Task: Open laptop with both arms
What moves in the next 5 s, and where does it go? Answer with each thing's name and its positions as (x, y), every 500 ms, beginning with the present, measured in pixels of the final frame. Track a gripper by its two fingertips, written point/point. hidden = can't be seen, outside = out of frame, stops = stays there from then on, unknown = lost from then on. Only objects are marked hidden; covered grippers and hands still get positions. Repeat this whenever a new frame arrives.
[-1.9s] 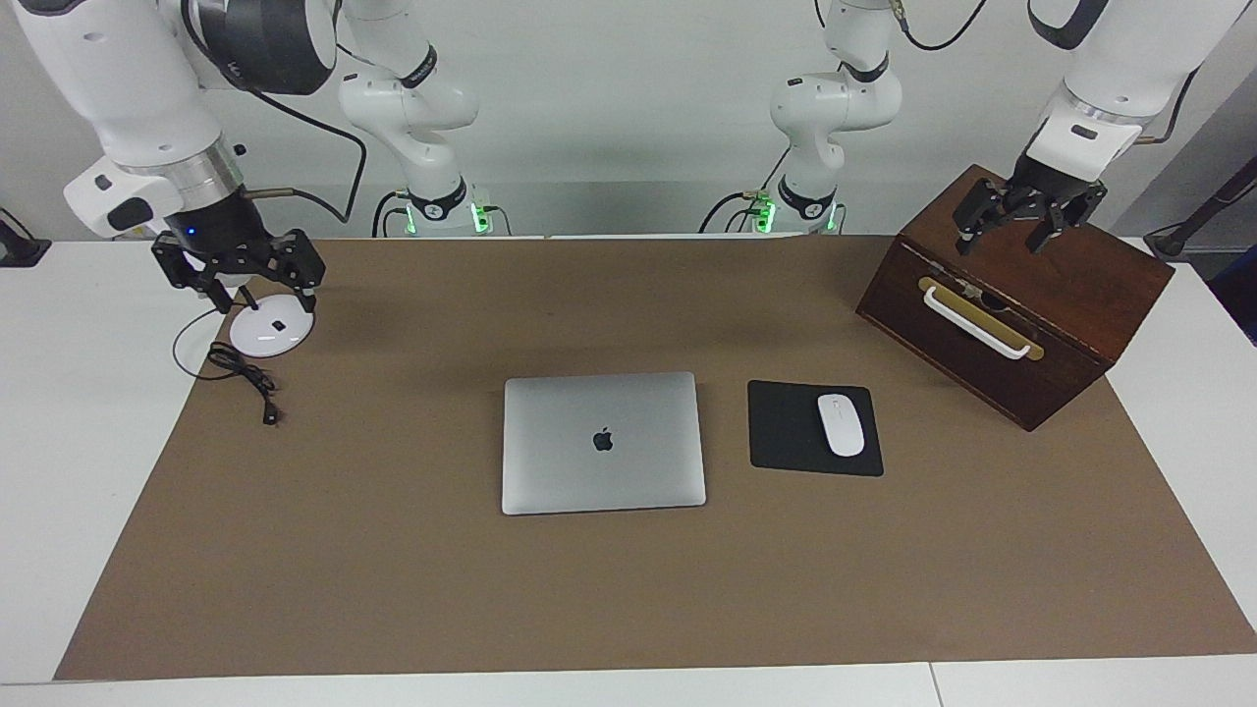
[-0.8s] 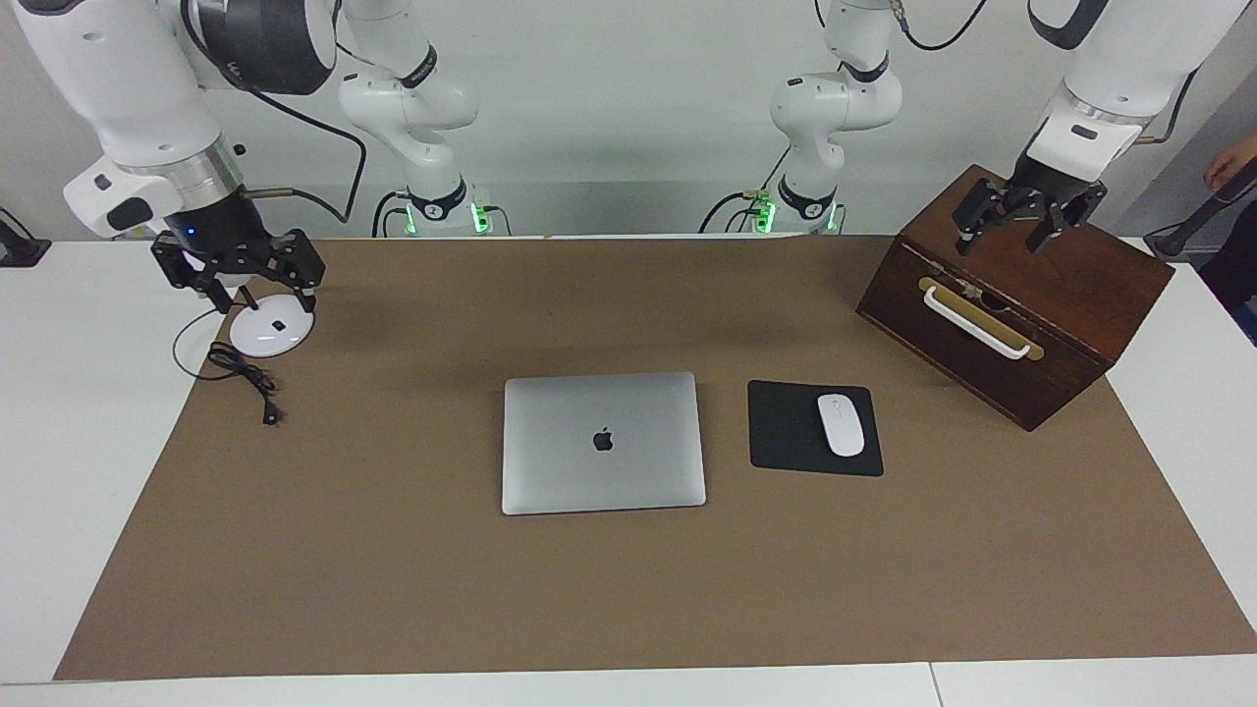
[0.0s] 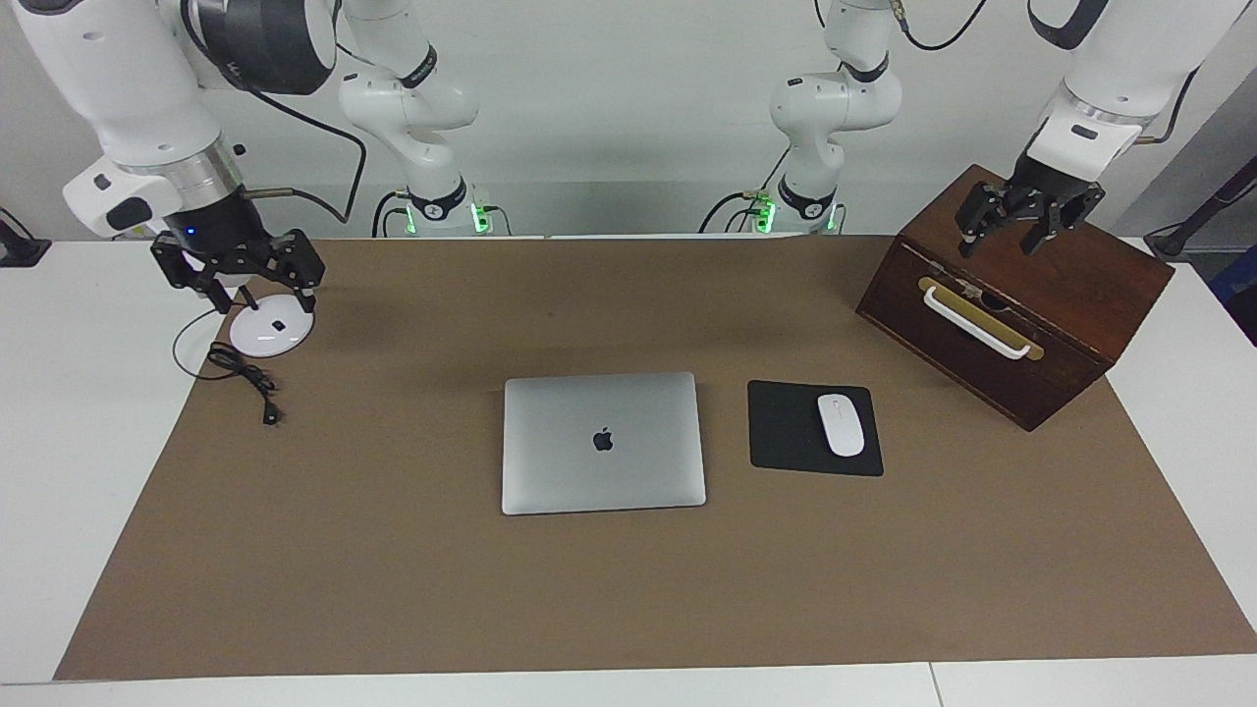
robot's left gripper: (968, 251)/(1026, 248) (991, 256)/(995, 256) (993, 261)/(994, 261) (951, 294)/(952, 294) (901, 308)/(902, 308) (845, 329)/(846, 329) (798, 341)/(799, 341) (758, 350)/(759, 350) (720, 360)/(720, 360) (701, 360)/(702, 360) (697, 370)/(697, 370)
robot's right gripper: (229, 309)/(307, 308) (239, 309)/(316, 311) (359, 306)/(425, 318) (493, 367)/(541, 379) (559, 431)/(587, 435) (563, 462)/(584, 466) (575, 381)/(593, 380) (570, 344)/(585, 341) (584, 345)/(597, 339) (608, 347)/(619, 345) (618, 345)/(628, 347)

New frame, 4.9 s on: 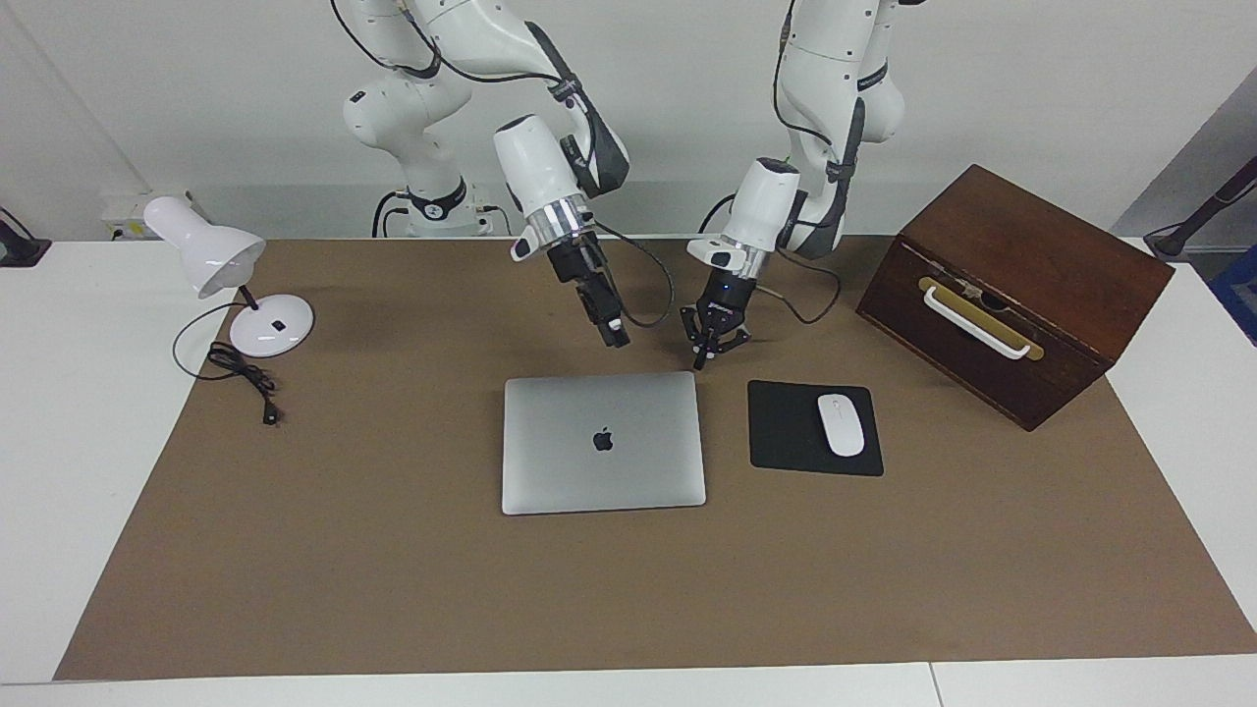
robot's left gripper: (697, 370)/(698, 370) (694, 373)/(694, 373) (689, 380)/(690, 380) (686, 388)/(686, 388) (686, 390)/(687, 390) (683, 396)/(684, 396) stops
robot's right gripper: (614, 346)/(624, 346) (616, 350)/(625, 353) (613, 357)/(623, 363) (609, 364)/(620, 372) (607, 370)/(618, 379) (603, 381)/(614, 390) (596, 389)/(609, 398) (596, 390)/(610, 398) (599, 394)/(614, 407) (591, 405)/(608, 425) (568, 414)/(590, 439)

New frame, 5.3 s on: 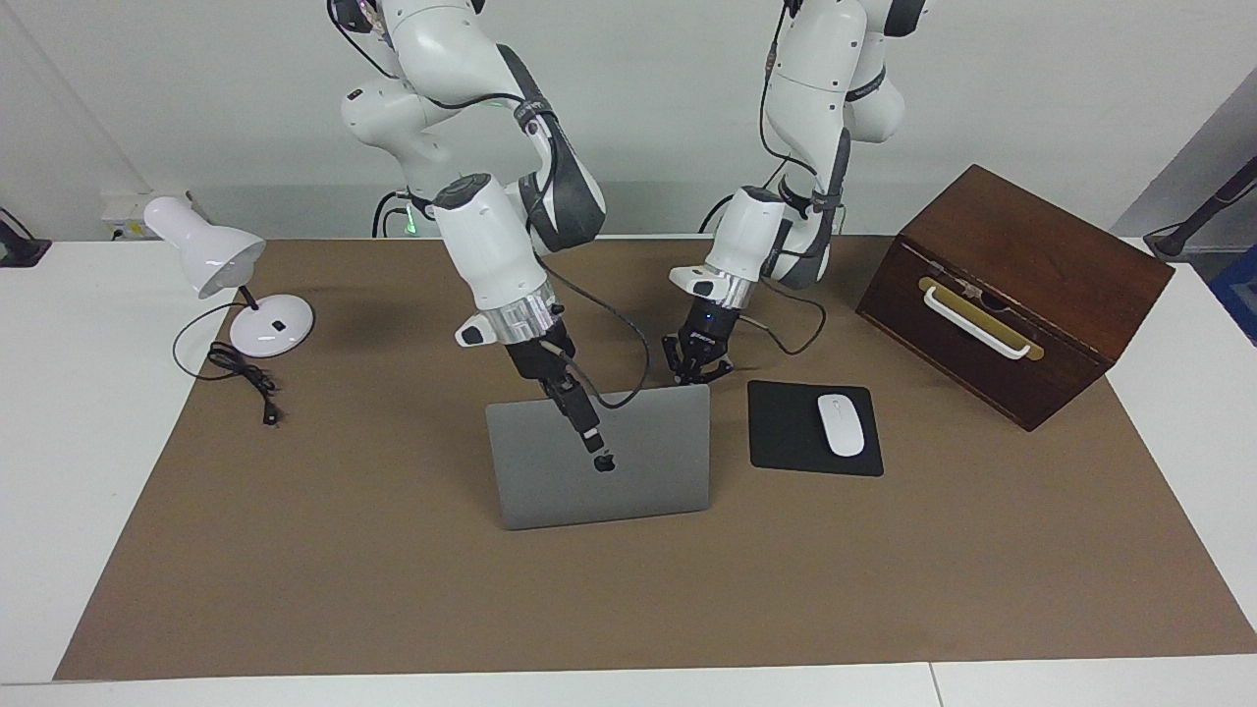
robot's left gripper: (679, 400)/(679, 401) (679, 400)/(679, 401) (679, 401)/(679, 401) (679, 401)/(679, 401) (679, 401)/(679, 401) (679, 401)/(679, 401) (679, 401)/(679, 401) (674, 402)/(674, 402) (674, 396)/(674, 396) (699, 373)/(699, 373) (751, 369)/(751, 369)
robot's right gripper: (573, 423)/(596, 449) (576, 439)/(601, 468) (571, 457)/(596, 489) (568, 460)/(594, 494) (564, 447)/(593, 482) (537, 410)/(568, 447) (463, 388)/(502, 420) (387, 390)/(442, 412) (289, 374)/(364, 378) (202, 349)/(284, 343) (218, 339)/(300, 333)

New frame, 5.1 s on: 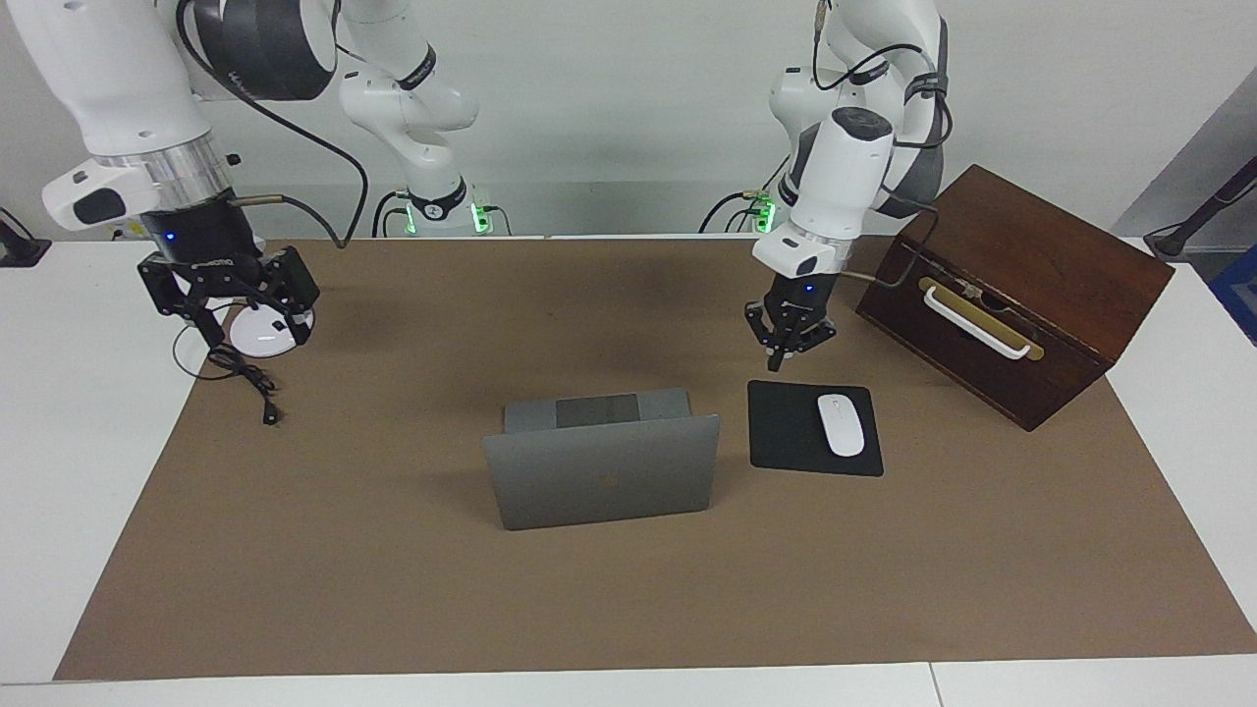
robot's left gripper: (775, 368)/(775, 368) (894, 331)/(895, 331) (957, 281)/(957, 281) (983, 254)/(1037, 252) (980, 246)/(1047, 243) (967, 241)/(1032, 240) stops
robot's right gripper: (223, 344)/(303, 342) (220, 337)/(293, 340) (218, 333)/(290, 336) (221, 321)/(292, 324) (224, 297)/(295, 300) (215, 285)/(288, 288) stops

